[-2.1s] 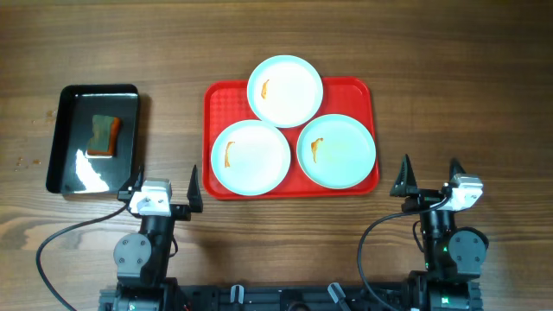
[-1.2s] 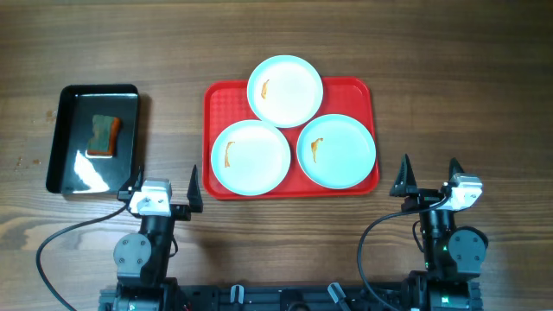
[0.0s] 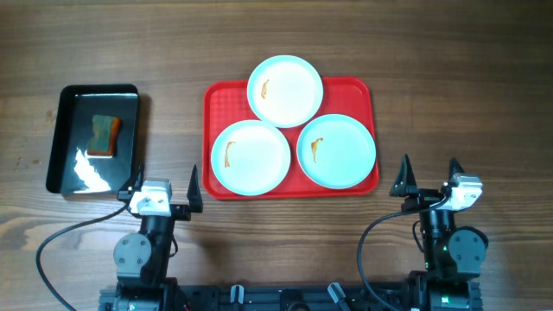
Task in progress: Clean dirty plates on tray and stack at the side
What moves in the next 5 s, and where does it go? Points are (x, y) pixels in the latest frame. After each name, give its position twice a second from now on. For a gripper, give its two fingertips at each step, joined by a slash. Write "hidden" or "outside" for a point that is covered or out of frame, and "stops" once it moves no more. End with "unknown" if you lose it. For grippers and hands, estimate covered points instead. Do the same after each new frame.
robot's left gripper: (146, 163)/(193, 166) (201, 162)/(239, 195) (130, 141)/(189, 159) (70, 95)/(115, 77) (83, 134)/(112, 123) (111, 135)/(119, 132) (102, 125)/(118, 120) (111, 142)/(118, 139) (106, 167)/(133, 156) (101, 164)/(136, 149) (102, 160)/(134, 147)

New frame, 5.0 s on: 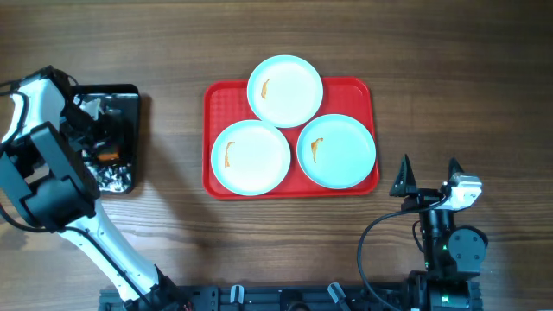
orange and green sponge: (109, 140) (109, 140) (107, 142) (108, 141) (107, 144) (106, 144) (106, 143) (106, 143) (107, 143) (107, 143) (99, 118)
robot's left gripper: (105, 159)/(132, 148) (108, 156)/(126, 149) (96, 158)/(131, 145) (99, 152)/(126, 146) (114, 155)/(114, 155) (113, 135)/(113, 135) (106, 128)/(117, 126) (101, 139)/(131, 132) (101, 146)/(123, 142) (105, 143)/(126, 142) (112, 138)/(112, 138)

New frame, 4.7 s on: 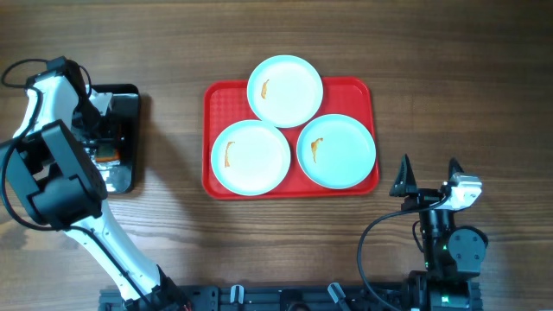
orange and green sponge: (108, 143) (93, 101) (88, 87) (91, 116) (96, 132) (101, 130) (106, 129) (96, 109) (76, 77) (79, 82) (81, 86)
robot's left gripper: (107, 147)/(119, 147) (100, 84)/(100, 84) (94, 110)/(95, 109) (89, 119)/(89, 119) (67, 88)/(67, 88) (72, 72)/(72, 72) (65, 64)/(65, 64) (63, 72)/(64, 72) (80, 81)/(81, 81) (96, 112)/(96, 112) (84, 88)/(84, 88)
robot's right gripper: (405, 156)/(449, 159) (405, 156)/(450, 159) (405, 156)/(450, 159) (405, 156)/(450, 159) (405, 156)/(450, 159) (405, 156)/(450, 159) (405, 156)/(450, 159) (405, 156)/(450, 159) (404, 153)/(445, 155) (420, 140)/(452, 130) (375, 102)/(413, 94)

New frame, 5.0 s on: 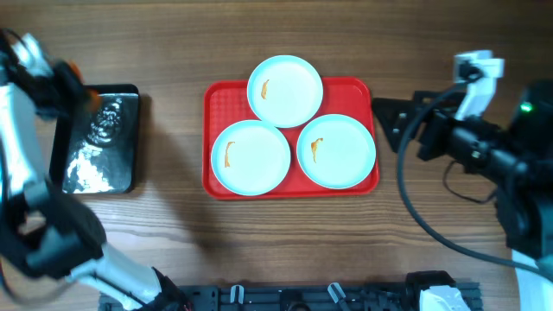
orange and green sponge: (81, 86) (114, 61) (188, 107) (238, 139) (243, 143) (251, 154) (253, 157) (253, 157) (254, 156) stops
robot's left gripper: (84, 88)/(84, 88) (113, 62)/(113, 62) (236, 141)/(236, 141) (241, 140)/(241, 140) (247, 147)/(247, 147) (243, 163)/(270, 157) (247, 150)/(259, 147) (252, 155)/(261, 153) (257, 157)/(257, 157) (212, 151)/(212, 151) (258, 153)/(258, 153)
robot's right gripper: (375, 102)/(413, 94) (282, 98)/(311, 93) (281, 130)/(293, 129) (280, 149)/(290, 144) (284, 149)/(288, 148) stops

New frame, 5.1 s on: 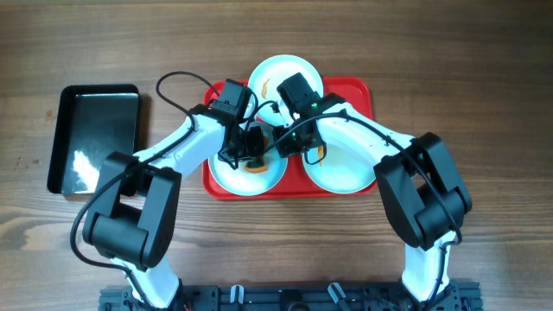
orange and green sponge: (257, 154) (255, 159) (253, 164) (219, 134) stops
light blue plate: (248, 157) (248, 157) (248, 157) (249, 157) (277, 115) hidden hidden (423, 67) (426, 79) (429, 94) (430, 103)
robot's left gripper: (257, 153)/(258, 153) (197, 144)/(197, 144) (252, 164)/(252, 164) (209, 131)/(209, 131) (213, 133)/(213, 133) stops
robot's right gripper: (283, 149)/(284, 149) (282, 150)/(282, 150) (284, 149)/(284, 149) (285, 149)/(285, 149) (321, 88)/(322, 88) (306, 80)/(306, 80) (309, 76)/(309, 76) (406, 72)/(406, 72) (467, 110)/(469, 112) (359, 88)/(392, 100) (306, 88)/(332, 89)

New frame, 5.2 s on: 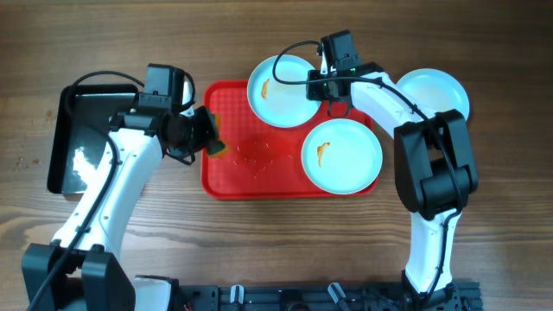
orange and green sponge: (216, 136) (216, 136) (221, 138) (242, 147) (253, 148) hidden hidden (256, 148) hidden (240, 134) (242, 149)
light blue plate: (285, 91) (257, 119) (249, 148) stops
robot's left gripper: (214, 135)/(215, 135) (215, 134)/(215, 134) (222, 138)/(222, 138) (242, 145)/(242, 145) (255, 147)/(255, 147) (237, 148)/(237, 148) (226, 125)/(226, 125) (249, 143)/(249, 143) (194, 118)/(194, 118) (251, 137)/(251, 137) (218, 142)/(218, 142)
robot's right gripper: (309, 88)/(320, 88) (289, 116)/(289, 116) (283, 141)/(284, 141) stops

